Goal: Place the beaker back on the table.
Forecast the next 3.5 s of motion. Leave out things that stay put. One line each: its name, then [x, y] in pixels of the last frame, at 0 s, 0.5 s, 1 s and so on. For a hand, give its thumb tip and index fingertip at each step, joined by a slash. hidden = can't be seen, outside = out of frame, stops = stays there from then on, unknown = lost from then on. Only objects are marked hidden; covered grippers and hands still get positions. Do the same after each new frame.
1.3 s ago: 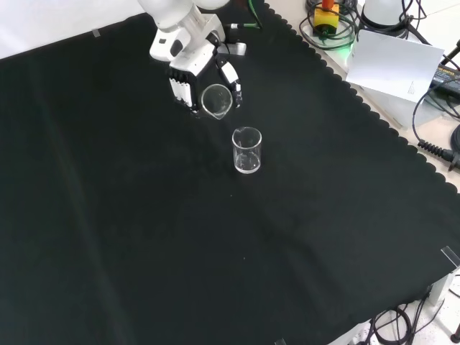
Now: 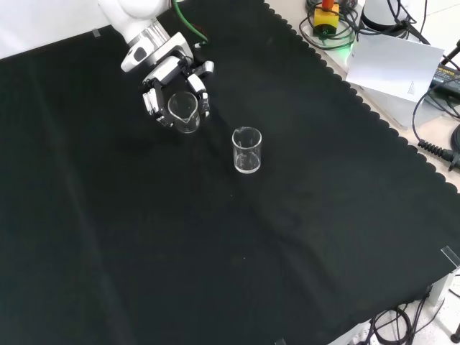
clear glass beaker: [184, 113] [182, 121] [179, 126] [178, 129] [178, 130] [173, 131] stops
five-fingered robot hand: [206, 115]/[171, 126] [203, 123]/[169, 134] [200, 128]/[166, 138] [199, 130]/[165, 140] [198, 132]/[164, 141] [193, 133]/[158, 142] [194, 126]/[150, 137] [198, 109]/[145, 117]

